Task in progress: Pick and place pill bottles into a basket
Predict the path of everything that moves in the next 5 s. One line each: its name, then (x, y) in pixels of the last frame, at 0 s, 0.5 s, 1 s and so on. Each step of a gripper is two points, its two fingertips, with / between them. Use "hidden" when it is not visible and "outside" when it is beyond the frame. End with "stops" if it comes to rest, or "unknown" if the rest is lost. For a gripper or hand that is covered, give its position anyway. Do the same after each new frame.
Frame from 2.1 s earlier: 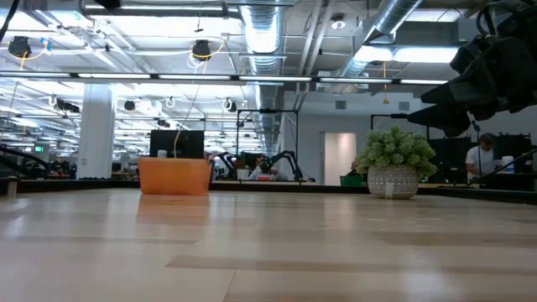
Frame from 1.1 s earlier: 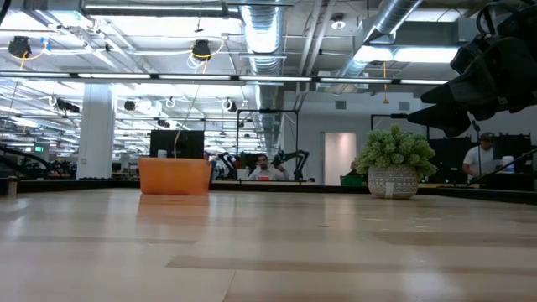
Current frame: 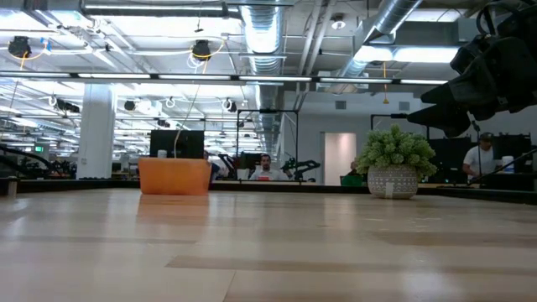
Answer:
amber pill bottle with white cap: hidden hidden hidden hidden hidden (22, 161) (123, 122) (176, 103) (181, 116) (180, 135) (183, 152)
robot's left gripper: outside outside outside outside outside (0, 126)/(9, 135) (115, 95)/(127, 105) (173, 82)/(187, 92) (172, 91)/(182, 102) (168, 122)/(178, 133) (163, 149)/(174, 159)

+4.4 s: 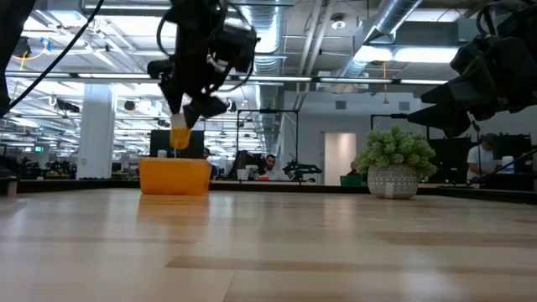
amber pill bottle with white cap: (180, 132) (182, 149) (185, 166) stops
robot's left gripper: (176, 114)/(186, 124) (162, 149)/(173, 158) (163, 145)/(177, 158) (172, 103)/(191, 115) (193, 48)/(213, 51) (180, 70)/(191, 73) (151, 76)/(140, 57) (132, 64)/(97, 37) (142, 58)/(110, 40) (150, 26)/(125, 5) (138, 24)/(116, 5)

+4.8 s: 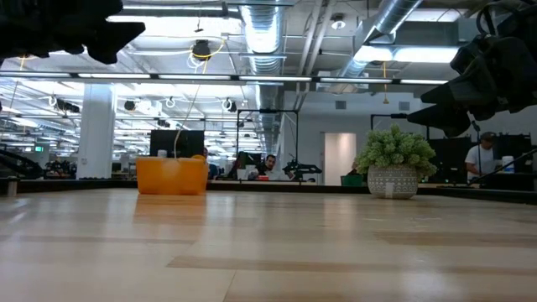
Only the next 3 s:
robot's left gripper: (144, 24)/(124, 6) (134, 31)/(111, 12) (133, 44)/(106, 27) (133, 58)/(104, 43) stops

